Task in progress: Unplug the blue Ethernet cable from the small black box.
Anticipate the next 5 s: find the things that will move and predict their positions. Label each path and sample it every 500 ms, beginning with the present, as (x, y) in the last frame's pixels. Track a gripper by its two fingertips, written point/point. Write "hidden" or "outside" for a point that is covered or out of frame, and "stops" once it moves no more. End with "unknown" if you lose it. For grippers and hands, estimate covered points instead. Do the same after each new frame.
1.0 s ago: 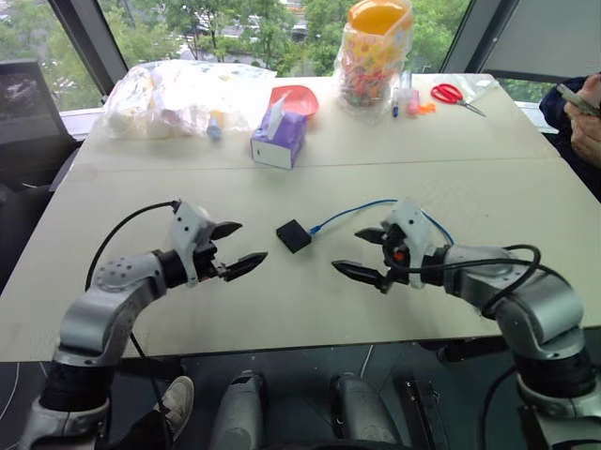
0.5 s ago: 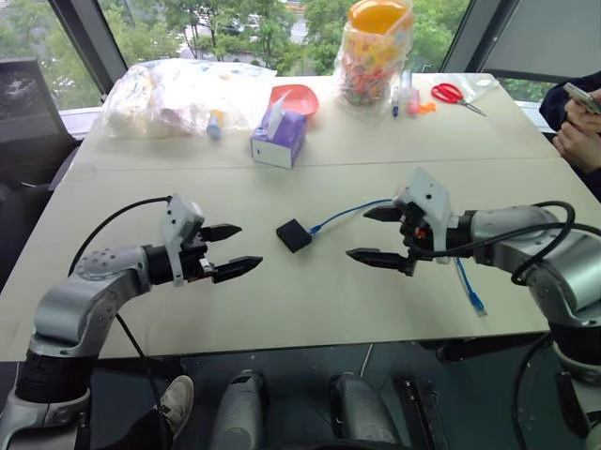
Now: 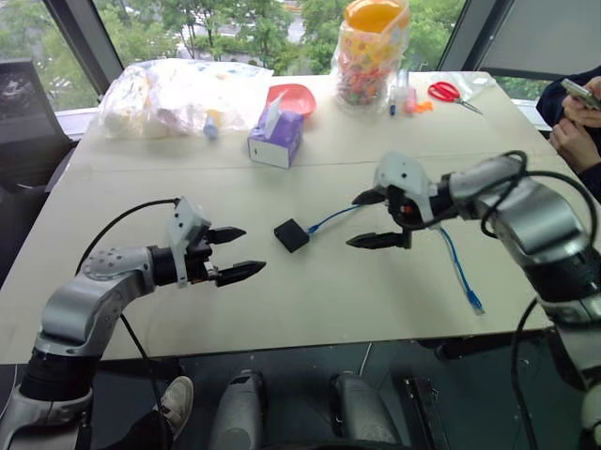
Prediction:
small black box: (293, 235) (293, 235) (286, 229) (297, 204) (292, 199) (280, 203) (272, 209) (269, 213) (272, 215) (271, 220) (271, 220)
blue Ethernet cable: (420, 233) (420, 233) (413, 237) (412, 232) (409, 233) (403, 238) (399, 243) (396, 247) stops
left gripper: (246, 232)/(267, 263) (245, 235)/(267, 267) (234, 238)/(257, 270) (235, 217)/(258, 245) (250, 202)/(267, 223) (264, 201)/(272, 215) (269, 202)/(272, 213) (269, 206)/(271, 217) (270, 208)/(273, 220) stops
right gripper: (351, 202)/(346, 243) (319, 209)/(320, 241) (307, 226)/(306, 237) (314, 208)/(314, 213) (312, 202)/(312, 207) (304, 203)/(304, 210) (300, 209)/(297, 219) (306, 215)/(298, 240) (300, 220)/(291, 233) stops

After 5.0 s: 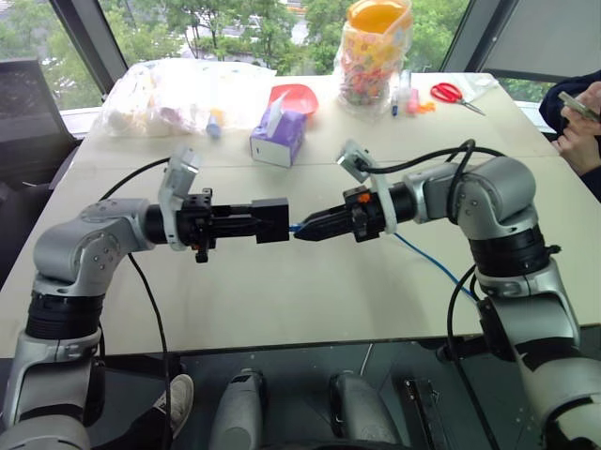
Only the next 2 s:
small black box: (271, 220) (271, 220) (276, 220) (282, 220) (286, 214)
blue Ethernet cable: (393, 246) (393, 246) (408, 238) (424, 231) (430, 228)
left gripper: (270, 213)/(273, 225) (271, 213)/(274, 225) (276, 214)/(279, 224) (280, 214)/(284, 223) (284, 208)/(289, 217)
right gripper: (300, 224)/(293, 235) (298, 223)/(292, 233) (315, 209)/(311, 216) (331, 195)/(330, 200) (339, 188)/(340, 192)

